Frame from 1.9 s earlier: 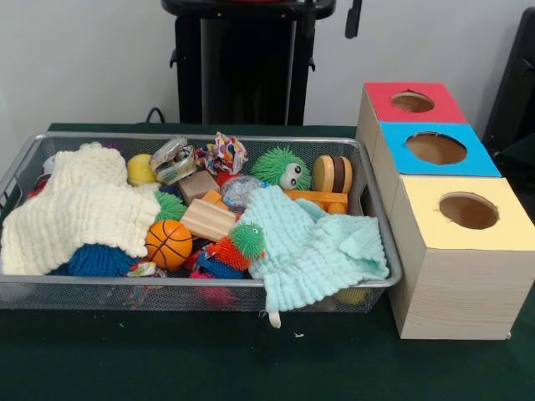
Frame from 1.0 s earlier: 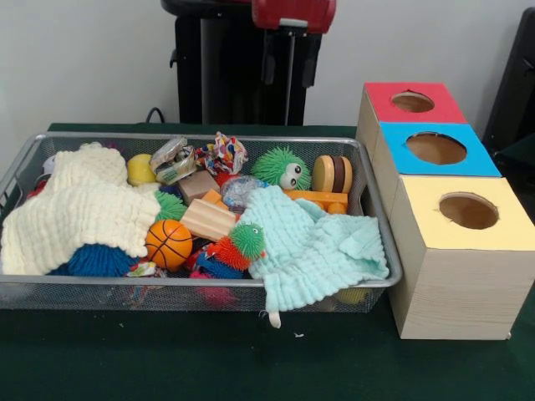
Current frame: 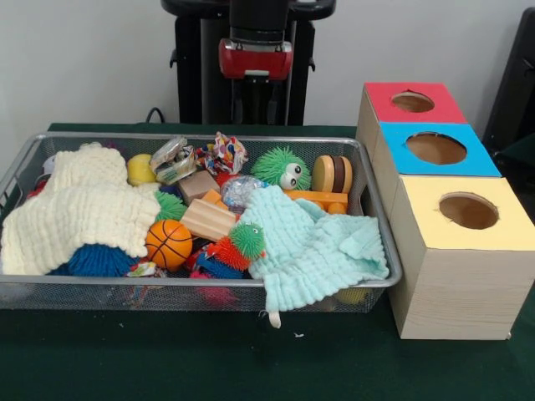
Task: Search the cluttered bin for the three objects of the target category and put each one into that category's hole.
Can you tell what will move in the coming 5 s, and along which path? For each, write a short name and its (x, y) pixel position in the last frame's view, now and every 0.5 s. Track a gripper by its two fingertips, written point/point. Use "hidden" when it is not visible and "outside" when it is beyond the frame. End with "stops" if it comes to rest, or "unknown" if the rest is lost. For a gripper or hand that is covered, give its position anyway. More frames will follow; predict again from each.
gripper: (266, 122)/(240, 122) (271, 130)/(247, 131) (261, 121)/(239, 124) (247, 117)/(225, 119) (240, 116)/(218, 118) (232, 116)/(210, 117) (227, 117)/(204, 118) (231, 119)/(209, 120) (240, 131)/(217, 132) (238, 148)/(216, 148) (236, 156)/(214, 157)

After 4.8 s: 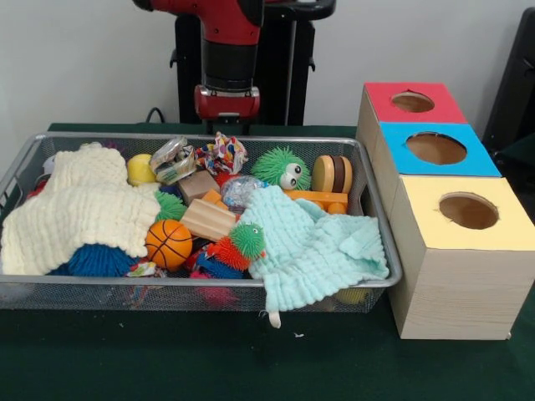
gripper: (236, 156)/(213, 157) (227, 147)/(204, 147) (207, 120)/(181, 118) (211, 121)/(184, 118) (214, 124)/(186, 121) (218, 134)/(190, 132) (224, 155)/(196, 153) (245, 169)/(219, 166) (265, 154)/(239, 152) (263, 135)/(238, 132) (235, 134)/(210, 130)

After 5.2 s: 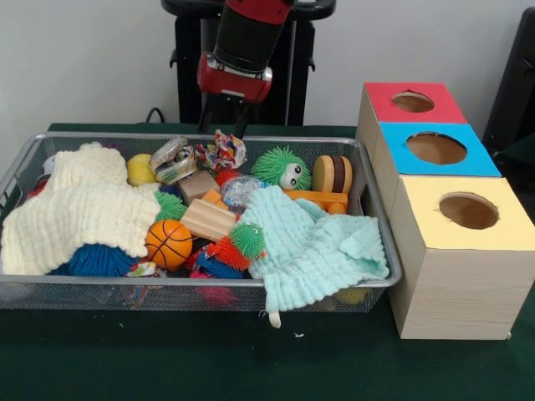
crumpled multicolored paper: (222, 152) (220, 156) (218, 157) (222, 156) (231, 154) (234, 154) (227, 154) (227, 154) (227, 154) (232, 155) (237, 158)
gripper: (227, 137)/(202, 133) (213, 147)/(187, 141) (189, 153)/(162, 146) (186, 160)/(159, 153) (193, 162)/(166, 155) (202, 156)/(175, 150) (224, 139)/(198, 134) (230, 135)/(203, 130) (239, 141)/(213, 137) (247, 151)/(222, 148) (255, 152)/(230, 150)

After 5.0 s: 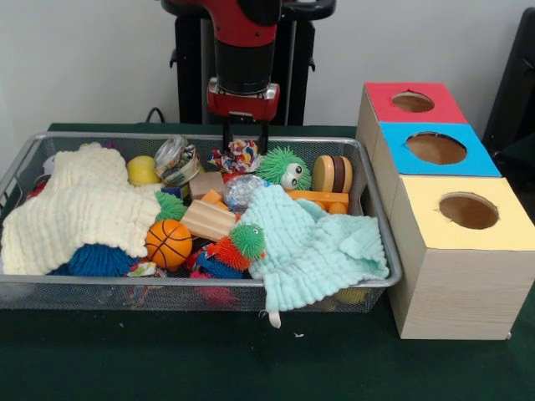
crumpled multicolored paper: (237, 158) (240, 159) (241, 160) (240, 155) (230, 132) (222, 105) (214, 93) (232, 90) (270, 85) (329, 82) (381, 88)
gripper: (258, 152)/(233, 150) (256, 155)/(247, 154) (252, 156)/(252, 156) (247, 145)/(247, 145) (235, 115)/(235, 115) (230, 91)/(230, 91) (227, 82)/(227, 82) (249, 80)/(249, 80) (289, 74)/(289, 74) (353, 65)/(353, 65) (391, 80)/(391, 80)

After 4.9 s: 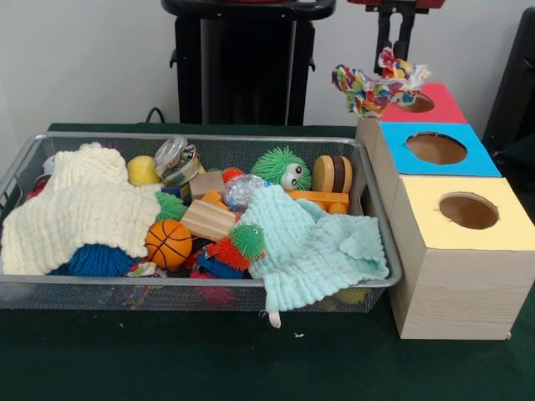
crumpled multicolored paper: (380, 84) (385, 102) (376, 120) (398, 128) (432, 133) (437, 142) (435, 145) (468, 135) (492, 131) (485, 153) (485, 157)
gripper: (385, 74)/(385, 74) (390, 92)/(390, 92) (381, 109)/(381, 109) (404, 116)/(404, 116) (441, 121)/(441, 121) (444, 131)/(444, 131) (439, 134)/(439, 134) (474, 123)/(474, 123) (498, 122)/(498, 122) (489, 142)/(489, 142) (489, 144)/(489, 144)

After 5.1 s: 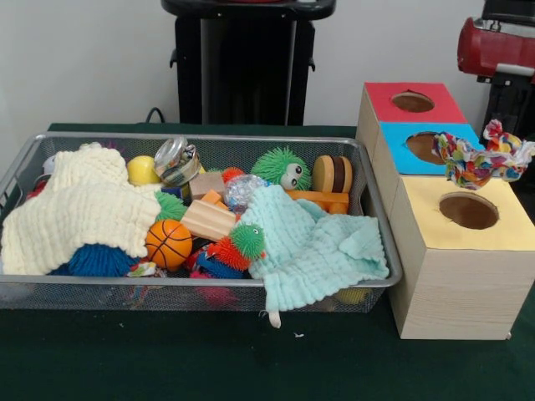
crumpled multicolored paper: (485, 157) (484, 162) (466, 178) (443, 187) (447, 184) (454, 181) (474, 178) (497, 176) (506, 178) (503, 183) (499, 190)
gripper: (489, 144)/(489, 144) (491, 149)/(491, 149) (470, 167)/(470, 167) (450, 176)/(450, 176) (455, 172)/(455, 172) (459, 168)/(459, 168) (478, 168)/(478, 168) (504, 168)/(504, 168) (509, 175)/(509, 175) (504, 179)/(504, 179) (495, 186)/(495, 186)

